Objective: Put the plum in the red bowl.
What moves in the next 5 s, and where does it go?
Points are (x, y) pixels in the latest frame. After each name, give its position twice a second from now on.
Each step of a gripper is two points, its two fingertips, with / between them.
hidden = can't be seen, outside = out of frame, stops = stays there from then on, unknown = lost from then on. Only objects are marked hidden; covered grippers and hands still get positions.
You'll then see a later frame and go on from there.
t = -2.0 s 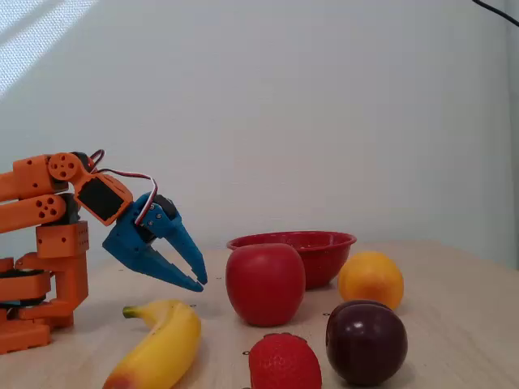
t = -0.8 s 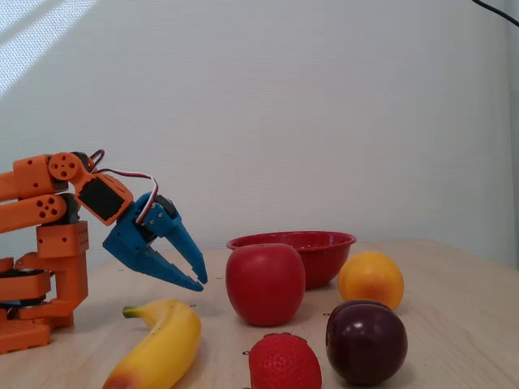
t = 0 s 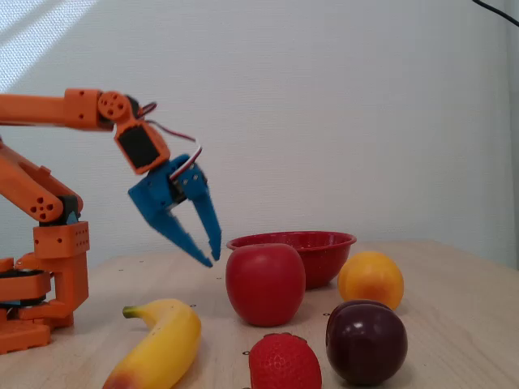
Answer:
dark purple plum: (367, 343) (367, 343) (367, 343) (368, 342) (371, 342) (375, 341) (380, 338) (379, 337) (374, 337) (368, 338) (360, 336)
blue robot gripper: (211, 266)/(217, 259) (244, 275)/(285, 258) (276, 285)/(353, 257) (302, 302)/(402, 266) (319, 332)/(421, 290) (332, 358)/(437, 311) (332, 367)/(437, 319) (330, 374)/(434, 324) (328, 378)/(428, 327) (327, 382)/(421, 332) (326, 375)/(410, 338)

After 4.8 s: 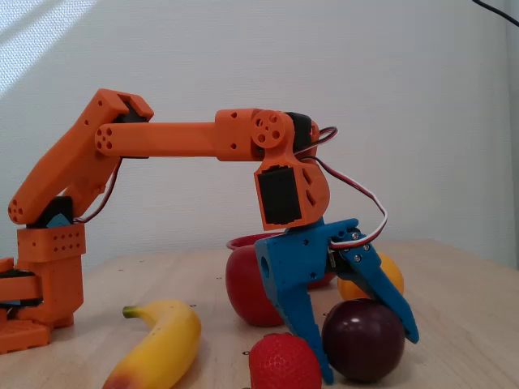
dark purple plum: (363, 340) (355, 330) (342, 213) (310, 129) (267, 133) (259, 194) (273, 236) (295, 257) stops
blue robot gripper: (330, 383)/(415, 341) (321, 365)/(402, 332) (316, 247)/(385, 212) (293, 160)/(346, 123) (254, 158)/(294, 129) (239, 210)/(283, 192) (243, 231)/(287, 218) (256, 212)/(278, 205) (254, 164)/(261, 158) (226, 165)/(230, 158) (209, 220)/(213, 212)

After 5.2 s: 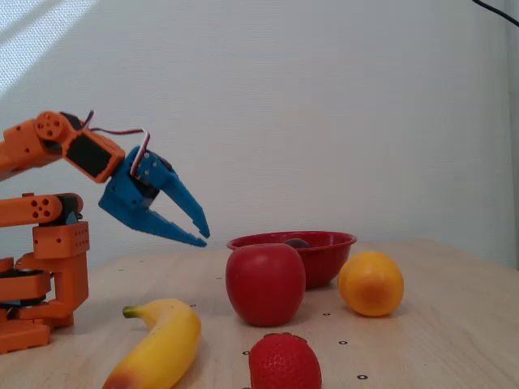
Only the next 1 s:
blue robot gripper: (204, 246)/(208, 237) (203, 267)/(206, 259) (201, 288)/(205, 280)

